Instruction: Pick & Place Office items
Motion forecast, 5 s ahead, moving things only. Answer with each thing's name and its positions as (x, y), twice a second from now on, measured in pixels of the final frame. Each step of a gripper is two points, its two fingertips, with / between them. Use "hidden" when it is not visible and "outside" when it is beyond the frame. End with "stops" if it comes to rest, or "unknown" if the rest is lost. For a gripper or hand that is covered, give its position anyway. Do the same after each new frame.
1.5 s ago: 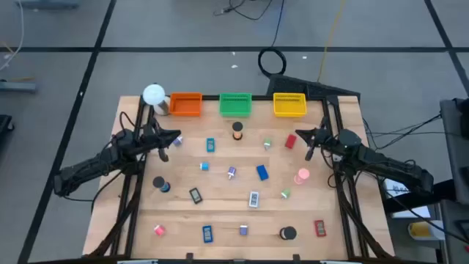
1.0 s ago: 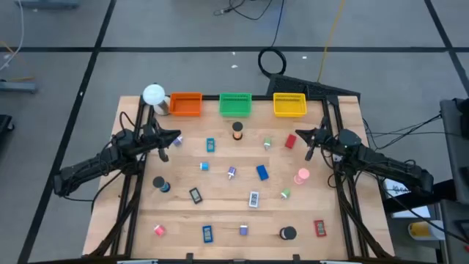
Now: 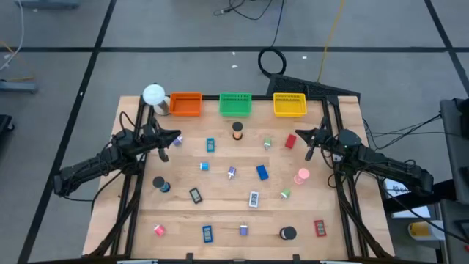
robot's left gripper: (181, 131)/(182, 133) (181, 131)/(182, 133) (181, 131)/(182, 133) (178, 127)/(178, 128) (171, 121)/(171, 122) (181, 121)/(182, 123) (186, 118)/(187, 119) (192, 123)/(193, 124) (198, 135)/(198, 136) (188, 141)/(190, 142) (174, 138)/(183, 144)

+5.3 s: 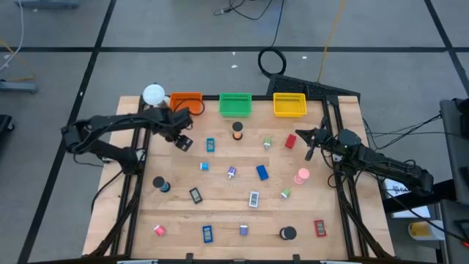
small purple bottle with white cap: hidden hidden hidden (198, 125) (200, 125) (203, 126) (207, 130) (205, 133) hidden hidden hidden
robot's left gripper: (173, 137)/(181, 143) (173, 137)/(180, 143) (175, 140)/(178, 143) (200, 124)/(203, 127) (198, 125)/(202, 128) (205, 125)/(208, 128) (208, 128)/(212, 134) (201, 130)/(206, 137) (203, 126)/(207, 135) stops

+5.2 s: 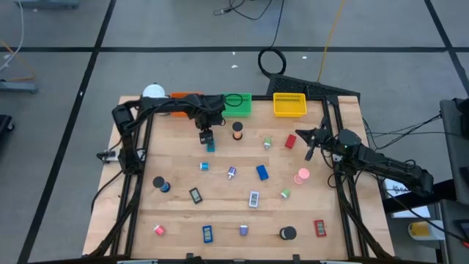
robot's left gripper: (205, 127)/(207, 136) (207, 124)/(208, 128) (219, 95)/(223, 99) (226, 96)/(231, 98) (228, 95)/(233, 97) (226, 100)/(231, 101) (227, 101)/(232, 103) (227, 101)/(232, 103) (226, 100)/(231, 102) (225, 94)/(229, 97) (230, 102)/(231, 103)

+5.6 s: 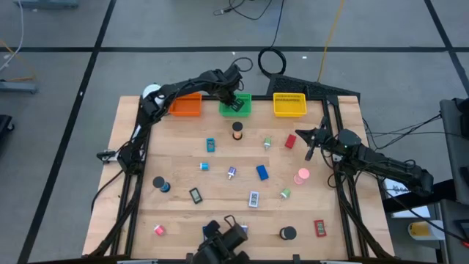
robot's left gripper: (231, 101)/(231, 101) (229, 99)/(229, 100) (228, 95)/(228, 95) (232, 98)/(232, 99) (216, 113)/(217, 114) (214, 116)/(214, 116) (214, 116)/(215, 117) (214, 115)/(215, 117) (216, 121)/(217, 122) (221, 138)/(221, 139) (221, 139)/(221, 140)
robot's right gripper: (295, 134)/(295, 134) (295, 134)/(295, 134) (295, 134)/(295, 134) (295, 134)/(295, 134) (295, 134)/(295, 134) (296, 130)/(296, 130) (301, 122)/(301, 122) (288, 126)/(288, 126) (284, 128)/(284, 128) (288, 137)/(288, 137) (293, 165)/(296, 164)

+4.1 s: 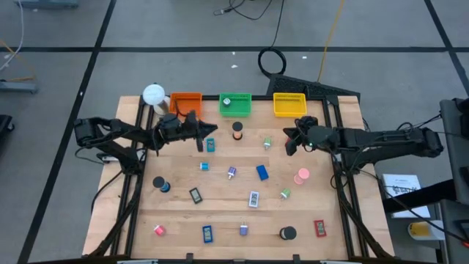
pink bottle with round lid: (302, 176) hidden hidden hidden hidden hidden hidden (298, 170) (302, 149) (309, 130) (304, 130)
robot's left gripper: (218, 127)/(219, 129) (221, 138)/(221, 140) stops
robot's right gripper: (284, 130)/(284, 130) (289, 141)/(289, 141) (295, 170)/(299, 169) (302, 174)/(313, 171) (301, 177)/(316, 173) (301, 178)/(315, 173) (298, 175)/(306, 172) (296, 175)/(303, 173) (299, 146)/(305, 143) (304, 128)/(310, 125) (300, 128)/(308, 124)

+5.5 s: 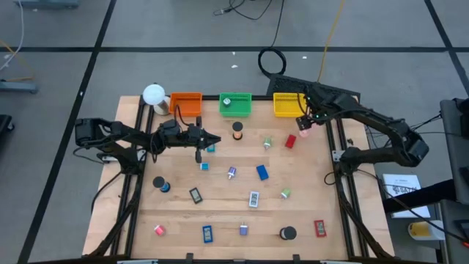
pink bottle with round lid: (305, 131) (305, 130) (302, 122) (298, 111) (296, 103) (295, 102) (295, 103) (296, 103) (297, 100) stops
robot's left gripper: (221, 139)/(221, 140) (221, 139)/(221, 140) (221, 139)/(221, 140) (221, 139)/(221, 140) (221, 139)/(221, 140) (221, 139)/(221, 140) (221, 139)/(221, 140) (221, 139)/(221, 140) (221, 138)/(221, 140) (223, 139)/(223, 140) (234, 143)/(234, 144)
robot's right gripper: (304, 123)/(315, 119) (301, 129)/(313, 124) (302, 127)/(309, 124) (296, 102)/(303, 99) (294, 97)/(301, 93) (294, 99)/(301, 95) (294, 101)/(301, 97) (295, 94)/(304, 88) (293, 108)/(295, 105) (285, 114)/(286, 113) (287, 110)/(287, 110)

